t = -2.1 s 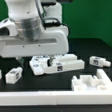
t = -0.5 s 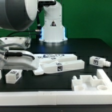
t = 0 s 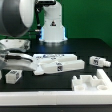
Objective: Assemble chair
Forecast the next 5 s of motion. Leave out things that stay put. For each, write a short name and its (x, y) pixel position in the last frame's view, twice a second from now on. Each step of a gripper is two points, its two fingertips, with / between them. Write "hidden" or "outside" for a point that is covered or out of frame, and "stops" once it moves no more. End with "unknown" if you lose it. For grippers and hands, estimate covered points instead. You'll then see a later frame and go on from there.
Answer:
white chair leg: (14, 75) (14, 75) (17, 73) (29, 60) (38, 50) (51, 50) (68, 54) (89, 60) (100, 66) (104, 71) (107, 73)
gripper: (8, 67)/(24, 68) (9, 73)/(25, 74) (12, 74)/(22, 74) (22, 64)/(30, 65) (35, 50)/(44, 50) (40, 52)/(50, 52) (66, 51)/(77, 50) (87, 60)/(97, 60) (92, 63)/(102, 62) (99, 70)/(108, 70) (101, 72)/(111, 71)

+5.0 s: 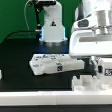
white chair leg: (107, 73) (104, 74) (103, 77) (102, 77) (101, 77) (101, 77) (100, 77) (103, 77) (104, 77) stops
gripper: (101, 72)/(111, 71) (99, 73)/(109, 73) (98, 76)/(107, 76) (92, 77)/(111, 76) (87, 73)/(111, 72) (89, 73)/(109, 73) (95, 73)/(105, 74) (96, 71)/(101, 74) (95, 71)/(111, 76) (93, 72)/outside (96, 73)/outside

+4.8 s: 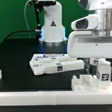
white chair leg: (104, 77) (104, 78) (104, 78) (104, 78) (104, 78) (104, 79) stops
gripper: (93, 73)/outside (99, 74)/(109, 75) (98, 73)/(102, 76) (99, 71)/(109, 74) (93, 71)/outside (98, 72)/outside (98, 73)/(106, 76) (100, 72)/(101, 76) (99, 69)/outside (95, 71)/outside (101, 72)/(111, 74)

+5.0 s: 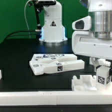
white chair leg: (103, 79) (103, 79) (104, 80) (104, 80) (103, 80) (102, 79) (100, 79) (98, 79) (96, 79) stops
white chair seat: (90, 85) (90, 85) (90, 85) (90, 85) (90, 83) (90, 84) (88, 84) (86, 82) (85, 84) stops
gripper: (101, 72)/(111, 74) (103, 72)/(107, 75) (104, 71)/(107, 76) (97, 71)/outside (98, 73)/outside (100, 72)/(110, 74) (104, 73)/(108, 77) (106, 73)/(105, 77) (108, 65)/(108, 73) (108, 62)/(109, 70) (109, 59)/outside

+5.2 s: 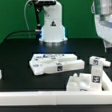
white chair leg: (100, 62) (100, 62) (100, 62) (100, 62) (100, 62) (100, 62) (100, 62) (100, 62) (100, 60) (99, 59) (99, 60)
gripper: (110, 54)/outside (108, 54)/outside (105, 53)/outside (100, 52)/(106, 59) (103, 52)/(104, 59) (99, 52)/(99, 59) (100, 55)/(99, 61) (100, 57)/(99, 64) (100, 57)/(101, 60) (98, 56)/(102, 58) (96, 58)/(103, 59)

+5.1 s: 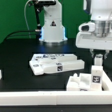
white chair leg: (99, 60) (98, 61) (98, 61) (98, 61) (98, 61) (98, 61) (98, 61) (98, 61) (98, 61) (97, 60) (95, 59)
gripper: (96, 58)/(103, 59) (92, 58)/(103, 59) (87, 56)/(104, 58) (88, 57)/(105, 58) (89, 55)/(105, 57) (90, 56)/(107, 58) (89, 57)/(106, 59) (91, 57)/(107, 59) (92, 62)/(108, 63) (92, 63)/(106, 66) (95, 64)/(102, 65)

